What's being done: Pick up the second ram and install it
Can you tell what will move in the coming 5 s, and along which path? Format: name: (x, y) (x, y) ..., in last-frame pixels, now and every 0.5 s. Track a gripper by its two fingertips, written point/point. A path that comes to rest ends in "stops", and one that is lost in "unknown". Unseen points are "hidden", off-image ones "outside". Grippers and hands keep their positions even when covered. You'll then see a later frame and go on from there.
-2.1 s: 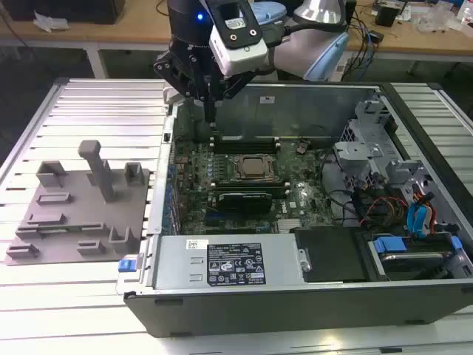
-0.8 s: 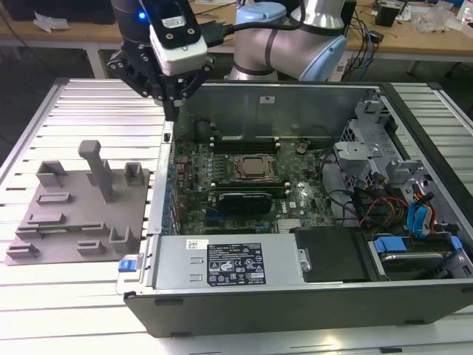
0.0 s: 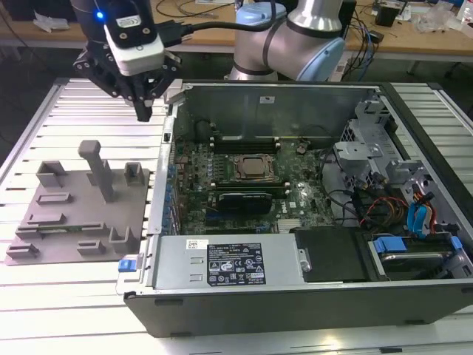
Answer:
robot gripper: (141, 121)/(146, 121) (128, 121)/(134, 121) (116, 121)/(121, 121) (103, 121)/(108, 121) (89, 122)/(94, 122) (71, 122)/(76, 122) (51, 122)/(56, 122) (36, 123)/(42, 123) (18, 124)/(24, 124) (18, 127)/(23, 127) (20, 134)/(25, 134)

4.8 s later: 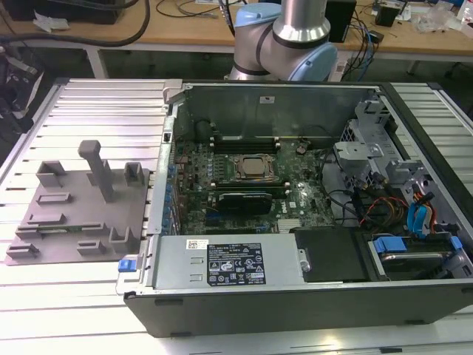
robot gripper: (20, 132)/(25, 132) (19, 137)/(24, 137) (17, 142)/(23, 142) (16, 147)/(21, 147) (15, 151)/(20, 151) (14, 153)/(19, 153) stops

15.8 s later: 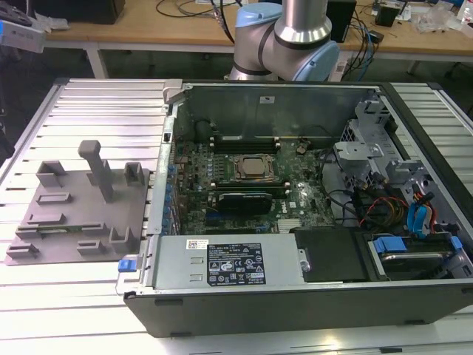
robot gripper: (8, 157)/(12, 152) (8, 157)/(12, 152) (8, 157)/(11, 152) (8, 157)/(11, 152) (8, 157)/(12, 153) (9, 158)/(14, 153) (10, 158)/(15, 154) (9, 161)/(17, 151) (9, 166)/(20, 152) (13, 170)/(23, 156) (16, 174)/(26, 161)

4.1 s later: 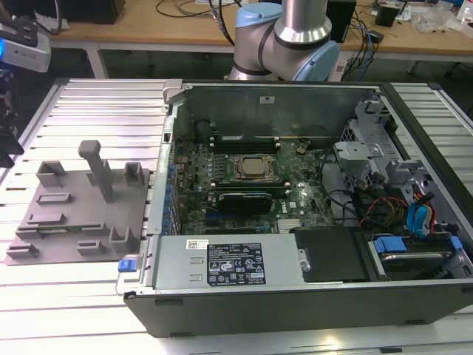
robot gripper: (10, 166)/(21, 152) (13, 171)/(24, 157) (17, 175)/(27, 162) (20, 179)/(30, 166) (24, 184)/(34, 171) (27, 189)/(36, 175) (30, 191)/(39, 178) (32, 194)/(41, 180) (33, 196)/(42, 182) (35, 198)/(44, 185) (36, 200)/(45, 187)

